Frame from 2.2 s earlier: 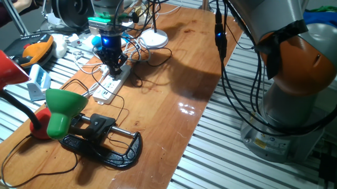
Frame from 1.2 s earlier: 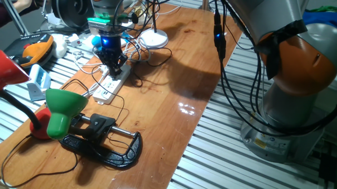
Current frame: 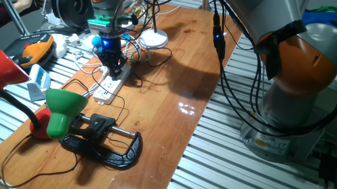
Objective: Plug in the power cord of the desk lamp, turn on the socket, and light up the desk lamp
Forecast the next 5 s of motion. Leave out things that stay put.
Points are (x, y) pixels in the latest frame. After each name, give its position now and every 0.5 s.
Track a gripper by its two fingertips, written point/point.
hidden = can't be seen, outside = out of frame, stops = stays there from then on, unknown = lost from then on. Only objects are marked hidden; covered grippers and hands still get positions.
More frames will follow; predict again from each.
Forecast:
gripper: (112, 75)/(114, 76) (112, 76)/(114, 76) (112, 76)/(115, 77) (112, 77)/(115, 77) (112, 77)/(115, 77) (112, 77)/(115, 77) (112, 77)/(115, 77) (112, 77)/(115, 77) (111, 76)/(116, 78) (109, 74)/(115, 75) (105, 64)/(111, 66)

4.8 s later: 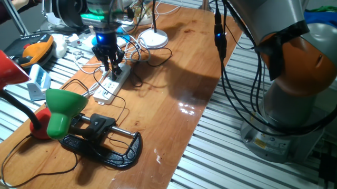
gripper: (107, 69)/(113, 70) (105, 60)/(109, 61) (107, 60)/(107, 60) (105, 60)/(105, 60) (101, 64)/(101, 64) (101, 66)/(101, 66) (102, 70)/(102, 70) (103, 72)/(103, 72) stops

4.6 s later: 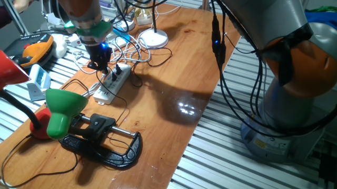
gripper: (104, 72)/(104, 72) (104, 73)/(104, 73) (106, 74)/(106, 74) (106, 75)/(106, 75) (106, 76)/(106, 76) (107, 77)/(107, 77) (107, 78)/(107, 78) (107, 77)/(107, 77) (102, 71)/(102, 71) (93, 68)/(93, 68) (86, 69)/(86, 69)

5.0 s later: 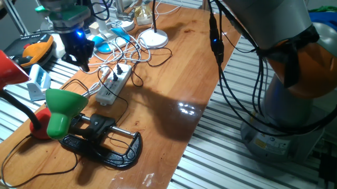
gripper: (86, 69)/(86, 69) (88, 75)/(88, 75) (96, 80)/(96, 80) (97, 81)/(97, 81) (97, 81)/(97, 81) (97, 81)/(97, 81) (98, 85)/(98, 85) (100, 93)/(100, 93) (102, 97)/(102, 97) (102, 97)/(102, 97) (99, 99)/(99, 99)

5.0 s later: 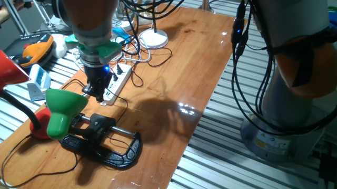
gripper: (100, 99)/(100, 99) (99, 103)/(99, 103) (101, 107)/(101, 107) (102, 111)/(102, 111) (101, 114)/(101, 114) (100, 117)/(100, 117) (100, 118)/(100, 118) (97, 118)/(97, 118) stops

